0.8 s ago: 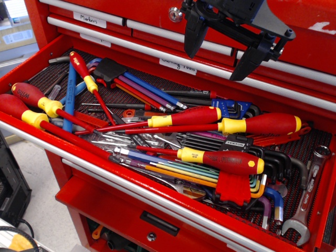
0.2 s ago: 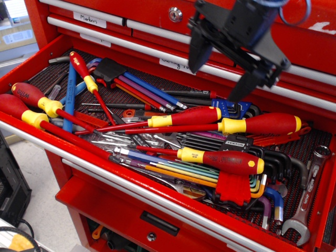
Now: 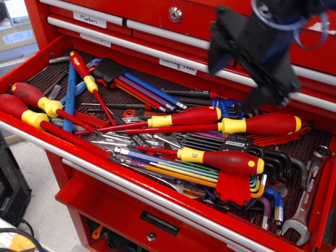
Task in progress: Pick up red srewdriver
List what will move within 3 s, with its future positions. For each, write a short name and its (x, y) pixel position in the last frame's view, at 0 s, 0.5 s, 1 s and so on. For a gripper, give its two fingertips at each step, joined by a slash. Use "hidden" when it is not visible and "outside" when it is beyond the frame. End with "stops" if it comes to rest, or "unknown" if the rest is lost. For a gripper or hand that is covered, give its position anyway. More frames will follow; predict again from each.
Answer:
red and yellow screwdriver: (208, 159) (208, 159) (208, 159) (208, 159) (211, 159) (202, 125) (194, 92)
black robot gripper: (212, 74)/(243, 111) (228, 101)/(238, 142) (237, 128)/(234, 172) (234, 143)/(230, 184) (234, 158)/(231, 179) (230, 127)/(226, 147) (226, 95)/(221, 115)

